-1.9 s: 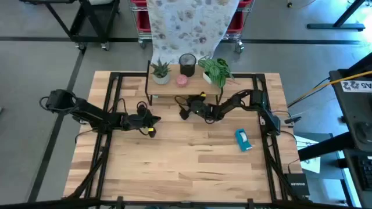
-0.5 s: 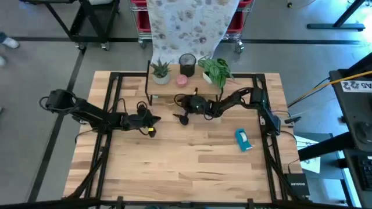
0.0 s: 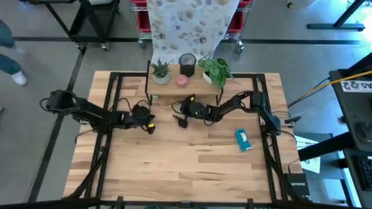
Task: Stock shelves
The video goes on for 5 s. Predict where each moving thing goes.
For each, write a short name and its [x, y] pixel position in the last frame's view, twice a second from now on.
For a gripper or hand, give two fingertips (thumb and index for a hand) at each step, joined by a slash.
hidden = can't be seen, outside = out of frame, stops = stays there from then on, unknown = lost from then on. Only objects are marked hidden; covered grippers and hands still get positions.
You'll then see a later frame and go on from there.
gold wire cup: [166, 101] [165, 102] [164, 104] [164, 105] [164, 107] [164, 109] [163, 111] [166, 115] [169, 113] stops
left gripper: [156, 117]/[155, 116] [159, 114]/[158, 112] [161, 114]/[160, 109] [163, 117]/[160, 109] [163, 119]/[161, 111] [163, 122]/[161, 114] [163, 125]/[161, 116] [162, 132]/[160, 124] [159, 128]/[157, 120] [160, 128]/[157, 119] [161, 125]/[158, 117]
right gripper: [172, 116]/[176, 102] [169, 113]/[173, 99] [167, 116]/[172, 100] [167, 117]/[171, 101] [167, 118]/[171, 103] [167, 120]/[171, 105] [167, 122]/[171, 107] [170, 131]/[173, 116] [174, 128]/[176, 113] [176, 131]/[178, 116] [176, 125]/[179, 112]
human hand: outside [19, 44]/[16, 49] [42, 79]/[39, 85] [5, 145]/[3, 150] outside outside outside outside outside outside outside

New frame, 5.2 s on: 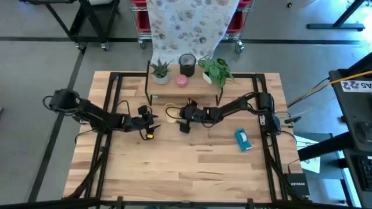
gold wire cup: [171, 113] [170, 113] [170, 112] [170, 113] [170, 119] [182, 129] [201, 139] [219, 149] [229, 153] [231, 151] [232, 150]
left gripper: [161, 124]/[159, 116] [163, 122]/[160, 113] [164, 119]/[162, 111] [166, 121]/[163, 112] [166, 128]/[163, 119] [164, 133]/[163, 124] [163, 134]/[161, 126] [161, 135]/[159, 127] [160, 140]/[159, 133] [160, 143]/[160, 136] [159, 144]/[158, 137]
right gripper: [176, 121]/[179, 109] [173, 120]/[177, 107] [171, 119]/[175, 105] [170, 119]/[174, 105] [169, 125]/[172, 112] [179, 135]/[183, 122] [198, 145]/[203, 132] [216, 155]/[222, 142] [225, 159]/[232, 146] [230, 157]/[237, 143] [221, 152]/[231, 136]

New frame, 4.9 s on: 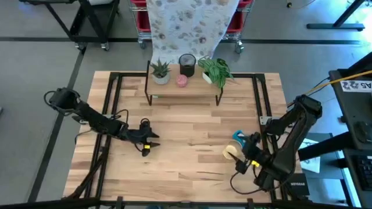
left gripper: [160, 144]/[160, 137] [148, 141]/[147, 135] [142, 137]/[141, 131] [141, 134]/[140, 127] [144, 126]/[143, 120] [147, 112]/[145, 106] [148, 102]/[145, 96] [147, 96]/[144, 88] [145, 89]/[142, 82] [145, 83]/[143, 80] [147, 88]/[146, 83]
right gripper: [227, 152]/[237, 136] [190, 156]/[197, 138] [165, 139]/[173, 125] [155, 115]/[167, 107] [158, 110]/[171, 103] [159, 111]/[171, 104] stops

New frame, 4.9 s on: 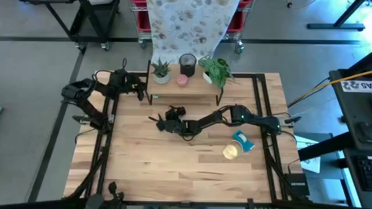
mint green stapler: [156, 91] [156, 91] hidden hidden hidden hidden hidden hidden hidden [163, 107] [171, 125]
right gripper: [158, 113]/[170, 105] [158, 113]/[169, 105] [158, 113]/[169, 104] [158, 112]/[169, 103] [157, 110]/[168, 102] [155, 106]/[166, 100] [154, 101]/[163, 98] [153, 99]/[162, 97] [156, 102]/[163, 100] [161, 112]/[168, 109] [172, 129]/[177, 125]

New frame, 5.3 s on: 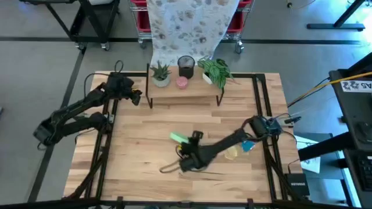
mint green stapler: [181, 139] [167, 157] [140, 144] [136, 144] [132, 144] stops
left gripper: [142, 93]/[137, 89] [141, 103]/[140, 100] [127, 101]/[127, 99] [132, 102]/[131, 100] [137, 103]/[136, 101] [137, 105]/[136, 103] [135, 108]/[135, 106] [133, 109]/[133, 107] [133, 108]/[133, 106] stops
right gripper: [183, 143]/[186, 137] [173, 161]/[174, 154] [144, 148]/[145, 141] [140, 148]/[141, 141] [136, 148]/[137, 141] [143, 148]/[144, 138] [152, 148]/[154, 135] [183, 136]/[189, 119] [179, 125]/[185, 110] [166, 114]/[171, 104] [164, 103]/[172, 91]

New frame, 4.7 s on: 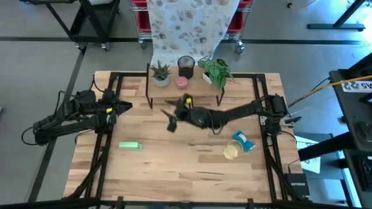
small pink jar: [182, 82] [182, 82] [182, 82] [182, 82] [182, 82] [182, 83] [181, 83] [178, 89] [171, 105] [175, 144] [156, 134]
right gripper: [160, 109]/[164, 101] [173, 100]/[181, 87] [177, 93]/[188, 83] [178, 89]/[190, 81] [175, 89]/[188, 80] [174, 88]/[187, 80] [175, 87]/[186, 80] [174, 93]/[183, 85] [171, 111]/[175, 99] [175, 151]/[175, 136] [156, 140]/[158, 128]

